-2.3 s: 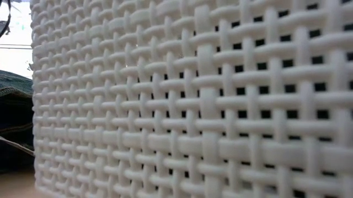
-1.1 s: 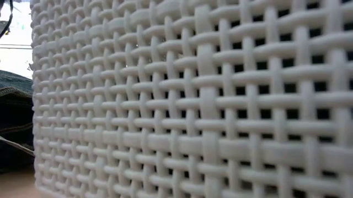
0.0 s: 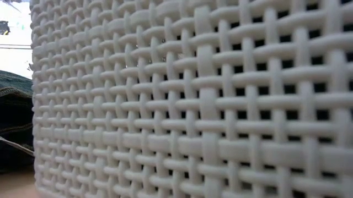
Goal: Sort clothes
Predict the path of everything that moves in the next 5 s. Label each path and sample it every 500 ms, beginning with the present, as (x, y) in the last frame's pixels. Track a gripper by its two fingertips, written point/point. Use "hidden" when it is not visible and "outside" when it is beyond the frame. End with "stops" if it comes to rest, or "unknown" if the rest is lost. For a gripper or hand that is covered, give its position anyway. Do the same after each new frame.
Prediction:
white woven laundry basket: (194, 99) (194, 99) (194, 99) (194, 99) (194, 99) (194, 99) (194, 99) (194, 99) (220, 98) stops
folded dark denim jeans: (18, 122) (18, 122) (17, 110) (16, 90) (16, 70) (15, 51) hidden hidden hidden hidden hidden

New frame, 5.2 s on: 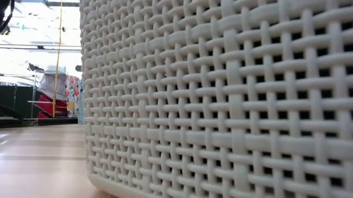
black robot gripper: outside outside outside outside outside (113, 14)/(110, 10) (106, 36)/(104, 31) (98, 51)/(97, 47) (90, 59)/(90, 56) (81, 68)/(81, 64) (83, 66)/(83, 62)

